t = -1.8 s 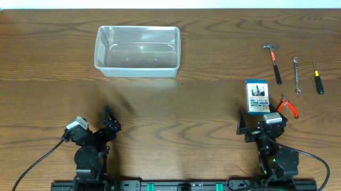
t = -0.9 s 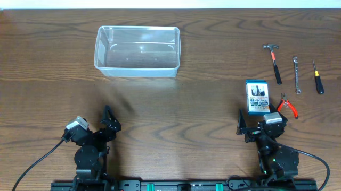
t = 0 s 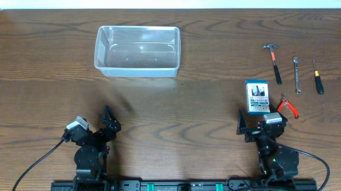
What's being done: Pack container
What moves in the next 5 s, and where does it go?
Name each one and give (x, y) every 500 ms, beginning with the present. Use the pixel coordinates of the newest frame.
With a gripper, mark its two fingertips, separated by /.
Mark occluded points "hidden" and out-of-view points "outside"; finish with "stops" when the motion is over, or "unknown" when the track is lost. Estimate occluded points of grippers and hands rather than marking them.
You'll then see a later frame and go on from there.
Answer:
robot's right gripper: (240, 109)/(268, 104) (240, 109)/(268, 104) (240, 109)/(268, 104) (240, 109)/(268, 104) (240, 109)/(268, 104) (242, 107)/(267, 106) (223, 118)/(242, 112) (215, 129)/(229, 115) (241, 105)/(271, 99) (252, 89)/(285, 87) (257, 82)/(291, 83)

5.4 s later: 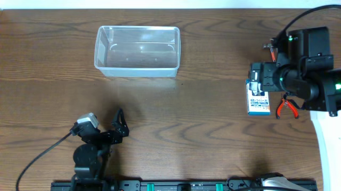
robot's left gripper: (96, 115)/(120, 110) (82, 93)/(114, 92) (76, 56)/(109, 57) (109, 49)/(137, 56) (108, 47)/(136, 52) (65, 51)/(94, 48) (59, 54)/(88, 50) (60, 60)/(89, 56) stops
robot's right gripper: (248, 72)/(281, 72) (218, 73)/(248, 68) (216, 61)/(246, 56) (249, 53)/(281, 54) (242, 57)/(273, 59) (209, 61)/(235, 59) (180, 60)/(203, 57) (174, 54)/(198, 55) (175, 53)/(199, 55) (175, 58)/(199, 59) (175, 61)/(199, 62)

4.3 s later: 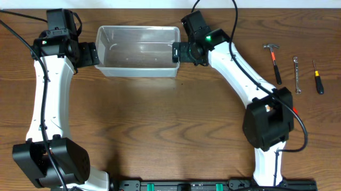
clear plastic container: (137, 51) (139, 52) (140, 53) (155, 58) (173, 64) (177, 65) (184, 67) stops
robot's right gripper: (175, 56)/(199, 57) (175, 58)/(198, 60) (179, 64)/(202, 65) (191, 74)/(215, 73) (213, 78)/(238, 74) (215, 82)/(239, 75) (226, 79)/(249, 71) (224, 81)/(247, 73) (223, 80)/(248, 76) (225, 83)/(251, 80) (225, 82)/(251, 80)

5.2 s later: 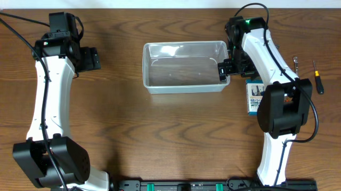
robot's left gripper: (62, 67)/(91, 63) (62, 67)/(91, 63) (62, 67)/(91, 63) (62, 67)/(91, 63) (80, 65)/(107, 61) (113, 63)/(138, 66) (121, 67)/(146, 69) (128, 67)/(153, 69) (130, 69)/(154, 72) stops
robot's right gripper: (226, 83)/(251, 81) (227, 86)/(252, 84) (225, 81)/(250, 79) (216, 72)/(240, 69) (214, 62)/(237, 59) (213, 60)/(237, 56) (214, 59)/(239, 57) (215, 60)/(239, 59) stops

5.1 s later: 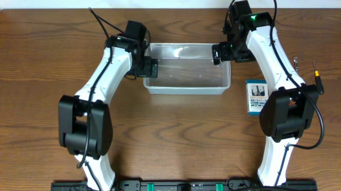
robot's left gripper: (129, 73)/(153, 74) (130, 79)/(153, 80) (129, 83)/(152, 84) (127, 79)/(151, 80) (126, 81)/(150, 82) (125, 84)/(150, 85) (125, 85)/(149, 86) (125, 87)/(149, 87) (127, 78)/(151, 79) (101, 55)/(131, 53) (55, 69)/(86, 59)
robot's right gripper: (215, 62)/(240, 60) (215, 62)/(240, 60) (215, 62)/(240, 60) (215, 62)/(240, 60) (215, 62)/(240, 60) (215, 62)/(240, 60) (215, 62)/(240, 60) (215, 62)/(240, 60) (215, 60)/(239, 59) (223, 55)/(250, 54) (249, 74)/(281, 73)

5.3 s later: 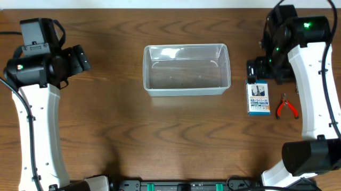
robot's left gripper: (47, 71)/(78, 60) (35, 75)/(66, 63) stops
robot's right gripper: (252, 83)/(284, 83) (258, 85)/(289, 87) (249, 85)/(276, 83) (246, 98)/(272, 97) (251, 96)/(276, 99) (254, 96)/(280, 97) (254, 98)/(279, 97) (253, 99)/(279, 98) (251, 96)/(276, 94) (250, 98)/(274, 98) (248, 98)/(272, 99)

